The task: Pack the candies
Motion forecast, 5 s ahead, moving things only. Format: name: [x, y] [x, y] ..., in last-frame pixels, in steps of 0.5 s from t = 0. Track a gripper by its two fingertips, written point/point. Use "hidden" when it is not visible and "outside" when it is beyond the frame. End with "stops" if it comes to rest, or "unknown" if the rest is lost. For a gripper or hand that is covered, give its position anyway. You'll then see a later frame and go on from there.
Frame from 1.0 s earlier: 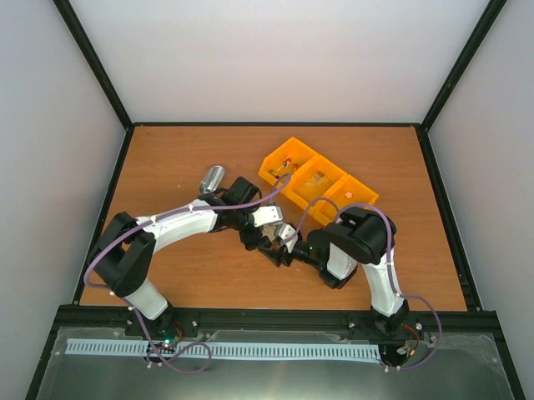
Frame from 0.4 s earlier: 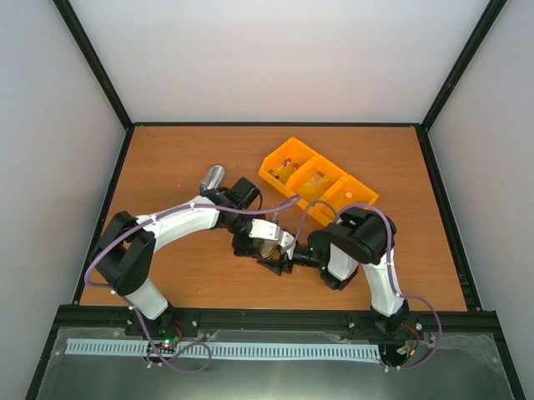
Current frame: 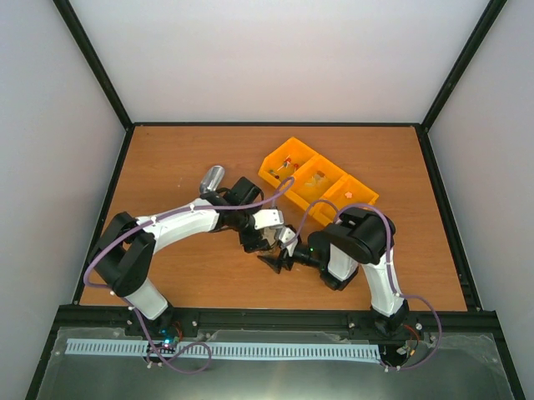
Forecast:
round gold lid: [265, 238] [264, 239] [263, 244] [265, 238] [264, 240] [263, 242] [262, 246] stops
glass candy jar: [265, 245] [264, 245] [263, 251] [265, 245] [264, 246] [263, 248] [261, 252] stops
robot's left gripper: [263, 223]/[268, 247] [262, 226]/[264, 252] [263, 230]/[261, 256] [260, 224]/[266, 248] [261, 234]/[257, 260] [260, 226]/[267, 250] [261, 232]/[260, 257] [262, 231]/[263, 256] [262, 229]/[265, 254] [263, 236]/[259, 262] [264, 235]/[261, 261]
robot's right gripper: [258, 257]/[269, 231] [258, 255]/[267, 234] [257, 264]/[266, 237] [258, 253]/[267, 234] [256, 264]/[263, 241] [256, 259]/[266, 235] [256, 262]/[264, 238] [256, 265]/[265, 238] [256, 259]/[265, 236] [257, 265]/[264, 241] [257, 268]/[265, 240]

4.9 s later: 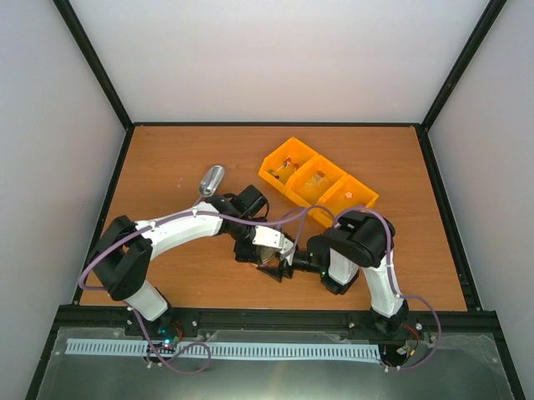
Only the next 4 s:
round gold lid: [263, 251] [265, 245] [264, 246] [263, 238] [263, 230] [262, 225] stops
glass candy jar: [263, 257] [265, 251] [264, 251] [263, 245] [263, 236] [262, 232] stops
robot's left gripper: [264, 236]/[260, 262] [263, 229]/[267, 255] [265, 232]/[264, 258] [267, 229]/[265, 255] [262, 214]/[263, 239] [260, 212]/[263, 240] [252, 182]/[263, 207] [215, 148]/[235, 163] [171, 157]/[195, 162]
robot's right gripper: [257, 268]/[264, 241] [257, 260]/[266, 237] [257, 262]/[265, 238] [260, 266]/[270, 237] [270, 262]/[280, 232] [280, 241]/[295, 211] [292, 203]/[314, 179] [304, 145]/[329, 127] [362, 153]/[386, 149]

